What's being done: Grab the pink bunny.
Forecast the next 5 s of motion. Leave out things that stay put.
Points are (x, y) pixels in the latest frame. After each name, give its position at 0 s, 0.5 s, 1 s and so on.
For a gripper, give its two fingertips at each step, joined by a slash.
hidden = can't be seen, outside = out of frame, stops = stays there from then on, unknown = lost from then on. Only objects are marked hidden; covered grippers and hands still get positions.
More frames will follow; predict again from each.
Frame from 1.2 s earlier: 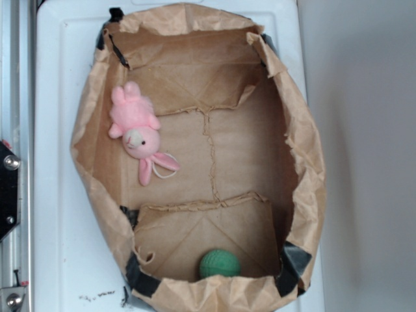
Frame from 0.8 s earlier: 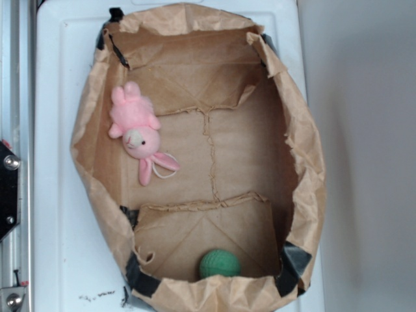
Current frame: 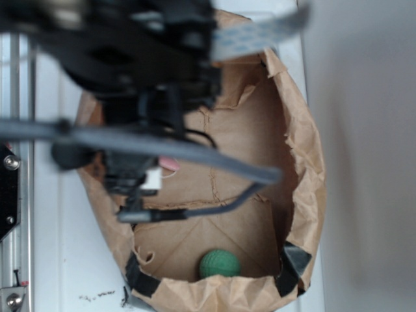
black robot gripper: (135, 179)/(146, 72) (161, 162)/(228, 85) (143, 156)/(212, 86) (125, 149)/(197, 87) (107, 143)/(182, 88) (139, 143)/(212, 88) (144, 144)/(218, 91) (123, 144)/(196, 93) (110, 146)/(182, 99) (109, 158)/(168, 110) (114, 158)/(159, 119)

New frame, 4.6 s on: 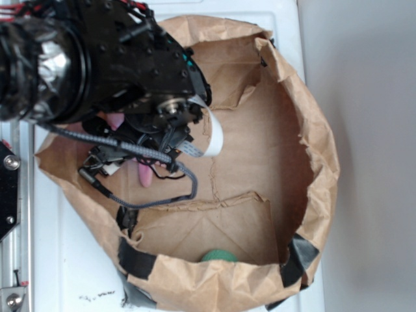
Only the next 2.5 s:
pink plush bunny: (137, 131) (134, 133) (126, 137) (146, 125) (185, 103) (199, 69)
black robot gripper: (109, 161)/(166, 112) (114, 158)/(157, 121) (112, 159)/(146, 129) (137, 149)/(163, 119) (178, 131)/(199, 97) (205, 100)/(214, 60)

